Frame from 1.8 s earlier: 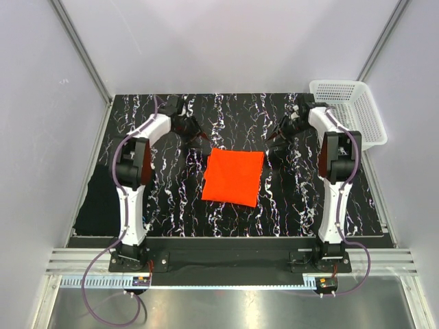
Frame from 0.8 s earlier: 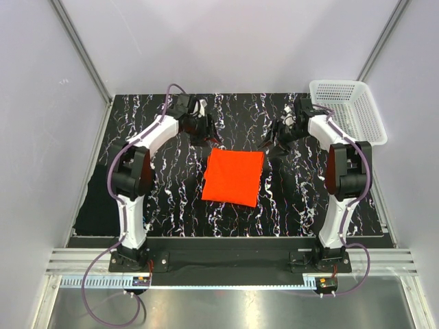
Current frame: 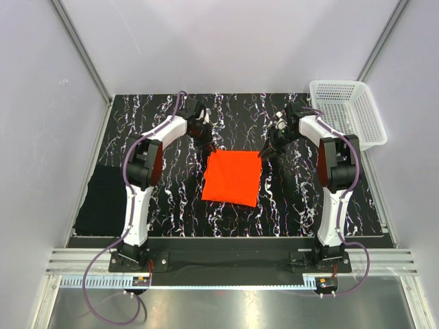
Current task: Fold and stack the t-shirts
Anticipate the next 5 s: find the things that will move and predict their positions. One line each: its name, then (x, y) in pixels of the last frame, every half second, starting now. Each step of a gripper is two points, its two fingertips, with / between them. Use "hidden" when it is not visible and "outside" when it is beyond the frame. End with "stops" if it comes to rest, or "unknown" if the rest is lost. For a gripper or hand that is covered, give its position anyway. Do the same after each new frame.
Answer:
robot's left gripper: (215, 151)/(215, 151) (209, 147)/(209, 147) (205, 151)/(205, 151) (188, 150)/(197, 148) (213, 155)/(218, 153) (207, 167)/(213, 164) (223, 189)/(228, 187) (208, 187)/(216, 185) (180, 194)/(195, 184) (171, 203)/(184, 187) (168, 203)/(181, 185)
robot's right gripper: (259, 157)/(260, 158) (260, 155)/(260, 155) (256, 152)/(256, 152) (255, 145)/(261, 149) (248, 149)/(250, 151) (250, 159)/(251, 161) (244, 183)/(246, 185) (257, 182)/(263, 186) (233, 201)/(251, 190) (230, 217)/(230, 197) (219, 203)/(218, 198)

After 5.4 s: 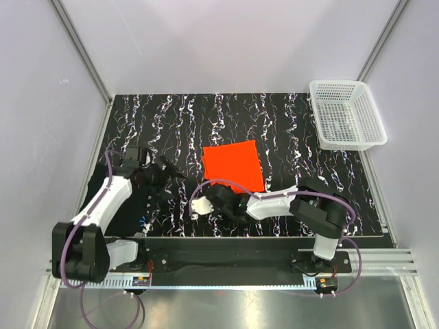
orange t-shirt: (233, 167) (233, 162) (233, 161) (224, 168) (199, 168) (156, 164) (137, 163) (128, 163) (130, 158) (128, 166) (126, 177)
robot's left gripper: (174, 196)/(187, 178) (196, 185)/(208, 167) (212, 178)/(222, 161) (217, 166)/(217, 166) (187, 159)/(187, 159) (145, 143)/(146, 143) (116, 151)/(116, 151) (110, 158)/(110, 157) (117, 141)/(117, 141) (112, 152)/(112, 151) (104, 179)/(104, 179)
robot's right gripper: (222, 191)/(222, 191) (222, 179)/(222, 179) (226, 173)/(226, 173) (231, 181)/(240, 158) (253, 185)/(272, 166) (246, 192)/(263, 172) (245, 195)/(262, 176) (243, 197)/(259, 178) (242, 198)/(257, 179) stops

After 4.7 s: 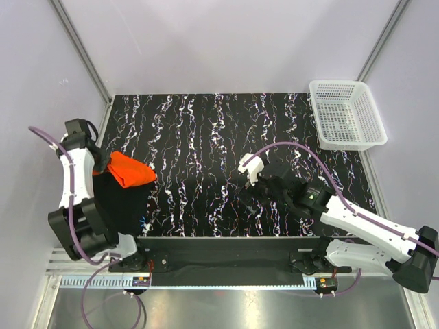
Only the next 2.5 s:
orange t-shirt: (128, 170) (125, 184) (120, 197) (116, 203) (111, 204) (111, 204)
robot's left gripper: (108, 167)/(108, 166) (101, 190)/(101, 189) (104, 215)/(104, 215) (112, 203)/(121, 179) (175, 199)/(197, 189) (197, 215)/(203, 210)
robot's right gripper: (242, 200)/(257, 180) (241, 202)/(255, 182) (241, 204)/(256, 185) (241, 207)/(256, 188) (246, 198)/(262, 197) (264, 202)/(271, 215)

